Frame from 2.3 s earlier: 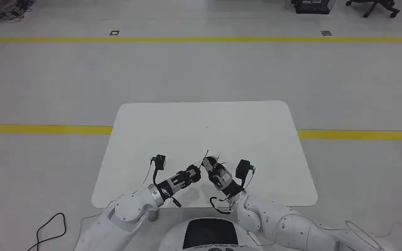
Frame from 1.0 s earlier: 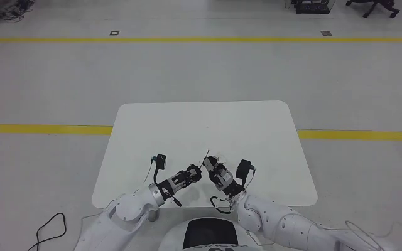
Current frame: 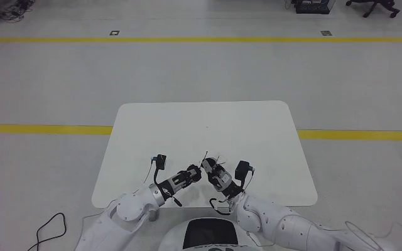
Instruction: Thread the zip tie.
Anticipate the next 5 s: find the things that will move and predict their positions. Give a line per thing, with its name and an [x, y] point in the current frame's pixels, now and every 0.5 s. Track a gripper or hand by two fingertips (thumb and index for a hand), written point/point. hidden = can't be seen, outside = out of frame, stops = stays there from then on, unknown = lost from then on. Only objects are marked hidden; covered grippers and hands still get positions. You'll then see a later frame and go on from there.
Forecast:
black zip tie: [203, 161] [203, 161] [203, 162] [203, 162] [202, 162] [202, 163] [200, 165] [197, 165] [193, 163] [187, 158] [184, 158]
robot's left gripper: [199, 169]/[199, 169] [199, 170]/[199, 169] [199, 170]/[199, 170] [200, 170]/[200, 170] [200, 170]/[200, 170] [200, 170]/[200, 170] [199, 169]/[199, 169] [196, 167]/[196, 167] [193, 166]/[193, 166] [187, 162]/[187, 161] [184, 163]/[184, 163]
robot's right gripper: [203, 160]/[203, 159] [203, 160]/[203, 159] [202, 161]/[202, 161] [203, 160]/[203, 160] [202, 161]/[202, 160] [202, 161]/[202, 161] [202, 161]/[203, 160] [200, 173]/[215, 156] [201, 177]/[215, 158] [203, 171]/[216, 157] [202, 172]/[213, 161]

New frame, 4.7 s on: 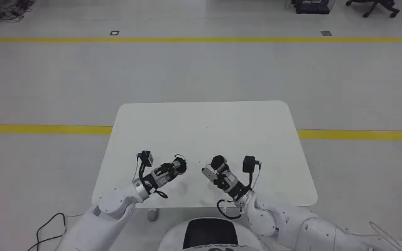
black zip tie: [184, 158] [184, 158] [184, 158] [186, 159] [188, 159] [192, 162] [196, 166] [199, 166] [200, 163] [198, 157] [188, 150]
robot's left gripper: [184, 161]/[184, 161] [184, 163]/[184, 163] [185, 162]/[185, 162] [188, 163]/[188, 163] [187, 163]/[187, 163] [190, 164]/[190, 164] [200, 178]/[200, 178] [200, 173]/[200, 173] [207, 167]/[207, 167] [205, 161]/[204, 161] [193, 154]/[193, 154]
robot's right gripper: [203, 171]/[215, 158] [202, 174]/[213, 165] [203, 176]/[212, 174] [215, 172]/[217, 176] [227, 171]/[222, 178] [229, 168]/[224, 176] [235, 164]/[223, 178] [235, 163]/[222, 177] [242, 159]/[220, 175] [242, 158]/[219, 175] [248, 152]/[219, 170]

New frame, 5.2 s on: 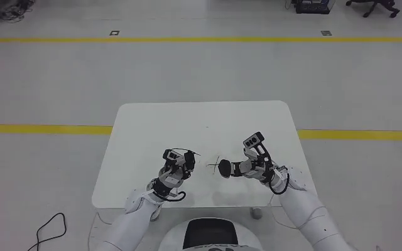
robot's right gripper: [247, 150]/[218, 169] [230, 148]/[209, 167] [214, 152]/[203, 163] [208, 149]/[201, 158] [204, 151]/[199, 158] [200, 152]/[197, 155] stops

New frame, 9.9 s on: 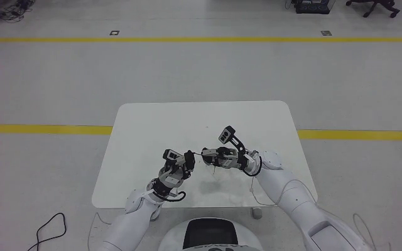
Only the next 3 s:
robot's right gripper: [201, 153]/[201, 154] [201, 153]/[201, 154] [201, 154]/[201, 154] [201, 154]/[201, 154] [211, 149]/[204, 159] [228, 141]/[207, 163] [230, 142]/[209, 163]

